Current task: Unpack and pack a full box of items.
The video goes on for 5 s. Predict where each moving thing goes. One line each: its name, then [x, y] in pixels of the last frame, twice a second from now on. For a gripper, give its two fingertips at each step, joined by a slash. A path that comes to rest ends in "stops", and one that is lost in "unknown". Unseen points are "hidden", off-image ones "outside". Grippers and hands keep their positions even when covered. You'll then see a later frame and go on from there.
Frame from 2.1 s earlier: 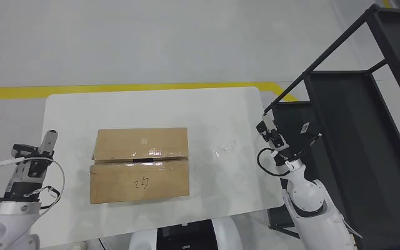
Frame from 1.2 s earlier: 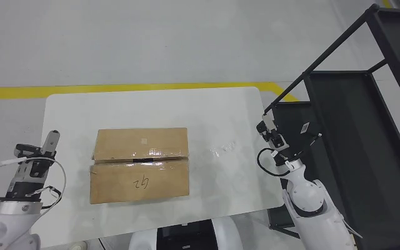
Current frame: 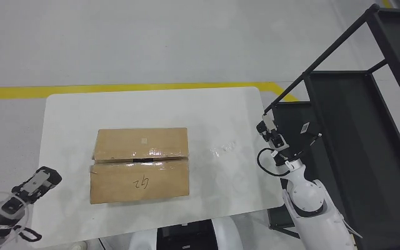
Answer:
brown cardboard box: [141, 165] [141, 165] [141, 165] [142, 166] [143, 167] [144, 167] [144, 167] [144, 167] [144, 167] [144, 168] [148, 170]
robot's left gripper: [58, 168]/[45, 174] [78, 179]/[63, 186] [85, 166]/[69, 175] [90, 156]/[83, 168] [85, 165]/[82, 181] [80, 163]/[75, 180] [80, 163]/[75, 180] [80, 163]/[75, 180] [91, 158]/[92, 174] [102, 163]/[103, 181] [104, 174]/[98, 197]

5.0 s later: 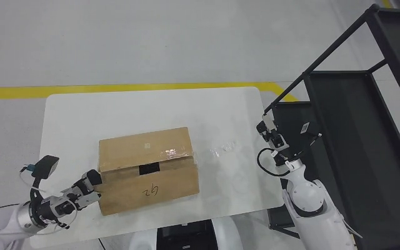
brown cardboard box: [148, 170] [152, 174] [154, 178] [155, 182] [156, 185] [156, 184] [156, 183] [156, 183] [156, 183] [157, 182] [156, 175]
robot's left gripper: [104, 174]/[98, 197] [113, 192]/[101, 231] [127, 212]/outside [127, 222]/outside [125, 231]/outside [123, 223]/outside [118, 198]/[103, 228] [112, 192]/[93, 207] [111, 180]/[87, 185] [108, 157]/[72, 164] [109, 134]/[79, 137]

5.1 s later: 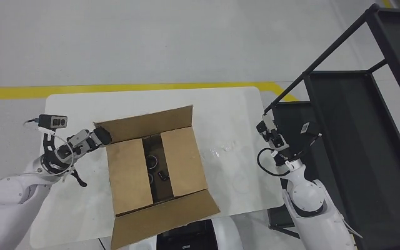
robot's left gripper: [111, 131]/[85, 132] [116, 118]/[104, 116] [117, 122]/[114, 117] [114, 121]/[111, 116] [105, 134]/[95, 145] [118, 179]/[108, 198] [132, 193]/[122, 217] [145, 197]/[136, 222] [116, 186]/[104, 204] [109, 212]/[100, 226] [122, 222]/[110, 234]

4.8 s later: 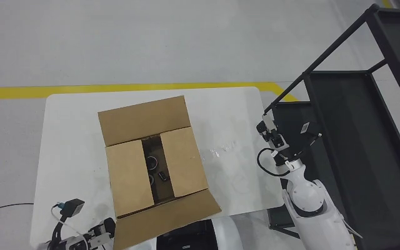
brown cardboard box: [156, 171] [160, 167] [161, 162] [161, 162] [162, 153] [161, 149] stops
robot's left gripper: [118, 224]/[108, 238] [126, 213]/[113, 222] [117, 197]/[99, 204] [127, 218]/[113, 224] [123, 192]/[106, 198] [89, 186]/[68, 191] [99, 172]/[77, 189] [116, 155]/[103, 173] [116, 155]/[103, 173] [116, 155]/[103, 173] [147, 151]/[151, 166]

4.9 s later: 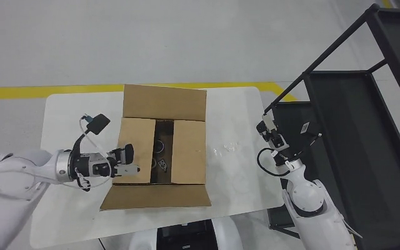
brown cardboard box: [161, 149] [161, 149] [161, 149] [168, 146] [170, 146] [171, 146] [171, 146] [172, 146] [173, 146] stops
robot's left gripper: [138, 153]/[138, 171] [171, 142]/[183, 147] [172, 142]/[184, 146] [184, 140]/[198, 142] [199, 132]/[209, 144] [221, 136]/[232, 152] [221, 136]/[231, 152] [224, 137]/[236, 155] [232, 138]/[246, 157] [232, 138]/[246, 157] [237, 149]/[254, 169]
robot's right gripper: [265, 115]/[262, 122] [265, 115]/[262, 122] [265, 115]/[262, 122] [265, 115]/[262, 122] [265, 115]/[262, 122] [259, 119]/[257, 125] [255, 112]/[252, 120] [240, 127]/[232, 143] [236, 131]/[226, 149] [235, 131]/[225, 150] [241, 129]/[226, 149]

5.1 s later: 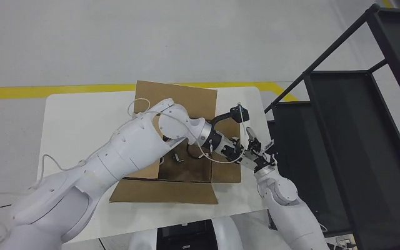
robot's left gripper: [239, 149]/[256, 169] [234, 145]/[251, 160] [229, 141]/[245, 151] [231, 133]/[246, 143] [229, 138]/[245, 149] [227, 130]/[243, 137] [228, 132]/[245, 138] [233, 131]/[251, 138] [228, 119]/[240, 126] [199, 137]/[208, 149] [184, 141]/[194, 154]
robot's right gripper: [250, 127]/[233, 145] [292, 120]/[264, 134] [290, 126]/[258, 141] [268, 127]/[245, 145] [284, 125]/[254, 140] [264, 139]/[238, 156] [279, 139]/[248, 153] [247, 149]/[223, 166] [245, 139]/[225, 158] [237, 142]/[220, 160] [236, 141]/[219, 159]

